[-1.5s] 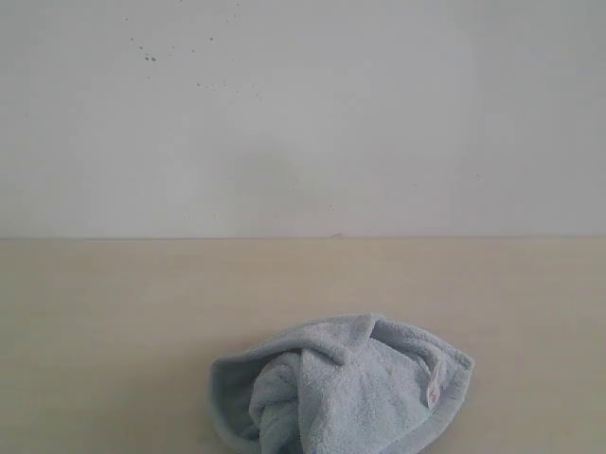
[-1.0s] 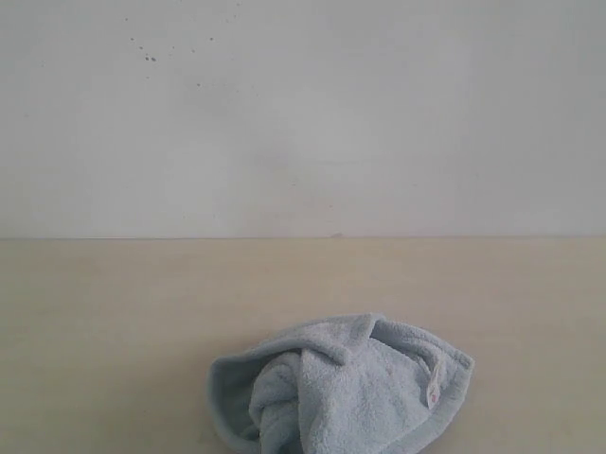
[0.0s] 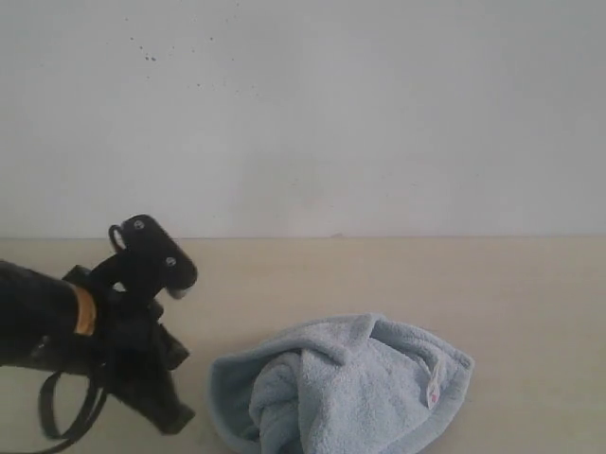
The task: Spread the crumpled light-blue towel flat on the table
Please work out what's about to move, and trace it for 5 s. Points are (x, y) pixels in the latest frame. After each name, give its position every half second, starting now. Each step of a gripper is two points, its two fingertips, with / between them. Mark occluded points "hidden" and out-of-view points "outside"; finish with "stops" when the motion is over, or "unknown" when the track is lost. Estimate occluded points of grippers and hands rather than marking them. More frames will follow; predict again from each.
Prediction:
light-blue towel: (341, 390) (341, 390) (341, 390) (341, 388) (341, 386) (340, 382) (339, 371) (328, 372) (318, 379) (310, 391) (309, 393)
robot's left gripper: (175, 356)/(177, 359) (256, 319)/(264, 331) (318, 327)/(336, 367) (320, 338)/(338, 377) (321, 338)/(337, 379) (329, 340)/(331, 349) (327, 256)/(329, 259) (285, 274)/(288, 276) (273, 301)/(276, 303) (265, 335)/(268, 338) (263, 341)/(266, 344)

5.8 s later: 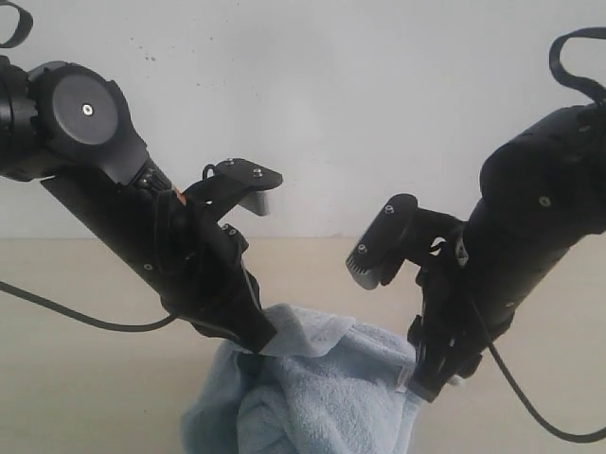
light-blue towel: (309, 393) (327, 395) (346, 396) (365, 397) (333, 354) (308, 232) (307, 355) (329, 393) (346, 391) (340, 386) (331, 384)
robot's left gripper: (263, 341)/(266, 344) (265, 335)/(268, 338) (262, 332)/(264, 335) (116, 234)/(120, 237) outside outside outside (52, 258)/(55, 260) (97, 250)/(101, 253) (18, 211)/(74, 241) (63, 215)/(108, 244)
robot's right gripper: (424, 368)/(448, 323) (428, 407)/(445, 361) (483, 358)/(484, 356) outside outside outside outside outside (602, 239)/(604, 238) outside outside

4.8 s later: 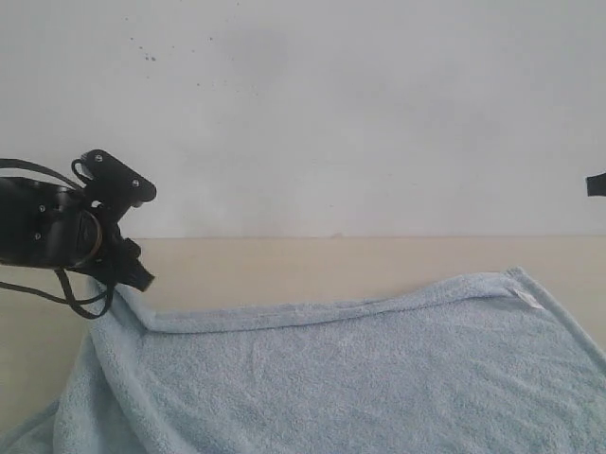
light-blue towel: (331, 384) (331, 384) (331, 384) (331, 384) (330, 384) (322, 384) (314, 385) stops
robot's left gripper: (87, 235)/(124, 260) (66, 210)/(126, 247) (45, 272)/(50, 274) (48, 425)/(51, 427) (31, 436)/(34, 438) outside outside (116, 352)/(119, 353) (170, 371)/(172, 373) (198, 333)/(201, 335) (221, 326)/(223, 328)
robot's right gripper: outside outside outside (462, 405)/(462, 404) (447, 378)/(447, 378) (448, 387)/(448, 387) (444, 354)/(445, 354) (491, 320)/(492, 320) (408, 334)/(409, 334) (404, 300)/(404, 300) (404, 251)/(405, 251)

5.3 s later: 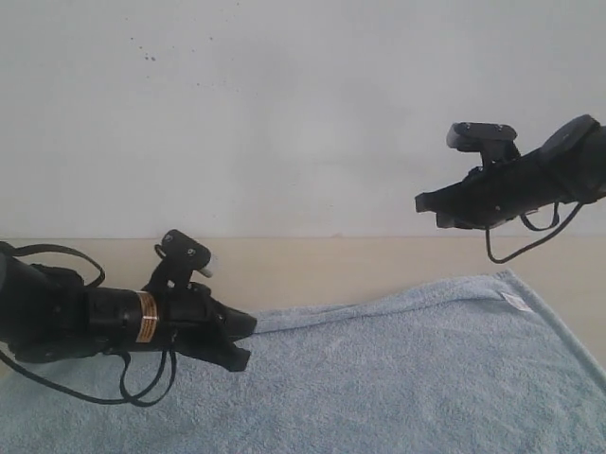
light-blue towel: (314, 385) (314, 385) (312, 376) (312, 376) (312, 376) (321, 375) (332, 374) (337, 373) stops
robot's left gripper: (253, 328)/(255, 329) (243, 332)/(245, 334) (234, 288)/(237, 289) (185, 258)/(188, 258) (150, 321)/(153, 321) (169, 333)/(172, 333) (125, 349)/(128, 349) (109, 299)/(112, 299) outside outside outside
robot's right gripper: (436, 222)/(436, 222) (418, 274)/(419, 274) (412, 298)/(413, 298) (493, 298)/(494, 298) (521, 293)/(521, 293) (533, 301)/(533, 301) outside (581, 239)/(582, 239) (586, 280)/(587, 280) outside outside

